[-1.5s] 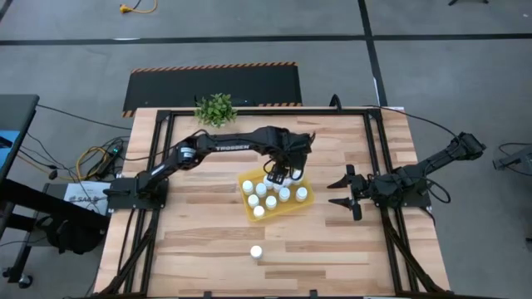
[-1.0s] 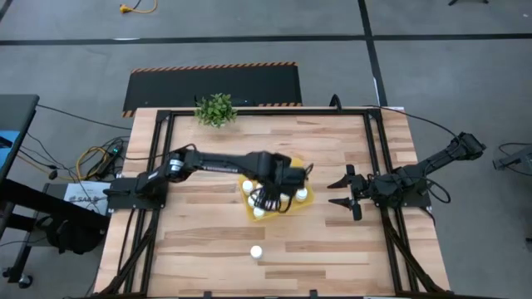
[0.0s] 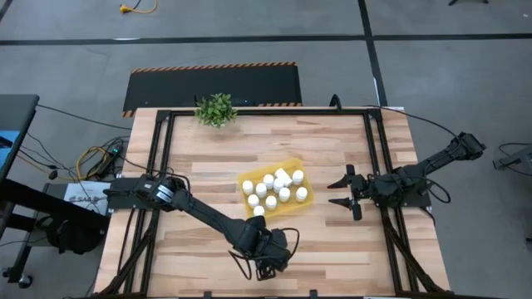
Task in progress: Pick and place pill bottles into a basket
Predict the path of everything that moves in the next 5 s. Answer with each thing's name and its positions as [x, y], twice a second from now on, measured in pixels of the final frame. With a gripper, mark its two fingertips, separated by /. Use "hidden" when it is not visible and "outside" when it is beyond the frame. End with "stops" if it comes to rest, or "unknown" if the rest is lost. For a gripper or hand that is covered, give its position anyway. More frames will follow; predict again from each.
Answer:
robot's left gripper: [266, 243]/[268, 256] [260, 240]/[263, 255] [258, 244]/[262, 259] [257, 248]/[260, 261] [258, 251]/[261, 262] [272, 250]/[274, 260] [287, 210]/[289, 220] [285, 193]/[286, 203] stops

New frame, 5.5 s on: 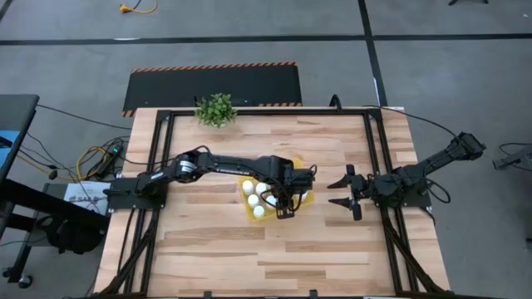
robot's left gripper: [285, 194]/[287, 205] [285, 195]/[286, 205] [287, 198]/[288, 210] [292, 180]/[294, 194] [258, 192]/[256, 205] [227, 185]/[226, 196] [219, 181]/[219, 192] [217, 182]/[217, 192] [208, 184]/[206, 195] stops

